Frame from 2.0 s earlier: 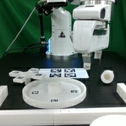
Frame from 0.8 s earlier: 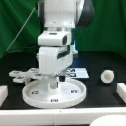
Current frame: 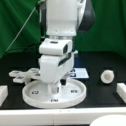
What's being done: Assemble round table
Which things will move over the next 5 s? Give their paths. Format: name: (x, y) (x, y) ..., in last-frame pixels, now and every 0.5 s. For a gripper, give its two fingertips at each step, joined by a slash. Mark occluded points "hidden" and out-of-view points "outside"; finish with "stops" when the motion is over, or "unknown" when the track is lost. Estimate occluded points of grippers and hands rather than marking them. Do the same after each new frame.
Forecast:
white round tabletop: (54, 93) (54, 93) (54, 93) (60, 93) (74, 94) (85, 94) (88, 95) stops
gripper: (55, 93)/(62, 86) (48, 94)/(55, 87) (50, 93)/(54, 89) (54, 94)/(58, 89) (71, 95)/(73, 90) (86, 97)/(86, 92) (86, 97)/(86, 92) (82, 94)/(84, 86) (86, 75)/(92, 71) (86, 75)/(96, 71) (83, 73)/(100, 70)

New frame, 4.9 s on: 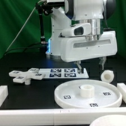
white cylindrical table leg: (107, 76) (107, 76) (107, 76) (107, 76) (107, 76) (107, 76) (107, 76) (107, 76) (107, 76) (106, 72) (103, 64)
gripper: (83, 73)/(99, 70) (83, 73)/(102, 70) (93, 70)/(113, 69) (96, 73)/(115, 72) (94, 75)/(113, 75) (96, 73)/(115, 74) (96, 72)/(115, 73) (98, 74)/(117, 75) (99, 77)/(118, 78) (102, 77)/(114, 78) (99, 70)/(111, 69)

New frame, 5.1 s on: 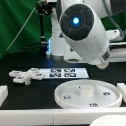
white cylindrical table leg: (102, 62) (102, 64) (102, 65) (101, 66) (100, 65) (94, 66) (90, 67) (87, 68) (90, 71) (88, 72) (87, 75)
gripper: (98, 66)/(110, 66) (98, 67)/(111, 66) (96, 63)/(109, 61) (95, 62)/(109, 59) (96, 58)/(111, 56) (87, 59)/(102, 57) (83, 61)/(98, 60) (80, 63)/(94, 61) (83, 65)/(97, 64) (81, 67)/(95, 65) (81, 71)/(95, 69)

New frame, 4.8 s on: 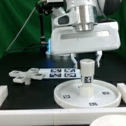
white cylindrical table leg: (87, 74) (87, 76) (86, 76) (86, 76) (86, 76) (86, 76) (86, 76) (86, 76) (86, 77) (88, 77) (89, 77)
gripper: (80, 69)/(94, 67) (80, 71)/(94, 70) (77, 67)/(99, 65) (76, 65)/(99, 63) (76, 69)/(98, 65) (74, 69)/(96, 65) (76, 70)/(97, 66) (80, 70)/(93, 67) (80, 69)/(94, 68) (80, 69)/(94, 69) (85, 68)/(94, 70)

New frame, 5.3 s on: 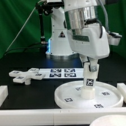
white cylindrical table leg: (90, 77) (90, 78) (88, 78) stops
gripper: (87, 68)/(93, 71) (89, 68)/(91, 72) (85, 68)/(97, 71) (82, 69)/(100, 70) (79, 71)/(102, 69) (78, 72)/(101, 68) (81, 73)/(98, 67) (84, 75)/(94, 68) (89, 77)/(90, 70) (91, 77)/(87, 71) (89, 76)/(87, 72)

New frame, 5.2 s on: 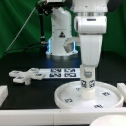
gripper: (89, 76)/(88, 72) (85, 76)/(91, 72) (83, 75)/(95, 73) (82, 75)/(96, 74) (83, 74)/(96, 76) (84, 74)/(95, 76) (85, 73)/(96, 76) (81, 73)/(102, 75) (79, 75)/(102, 73) (85, 74)/(104, 70) (88, 75)/(101, 69)

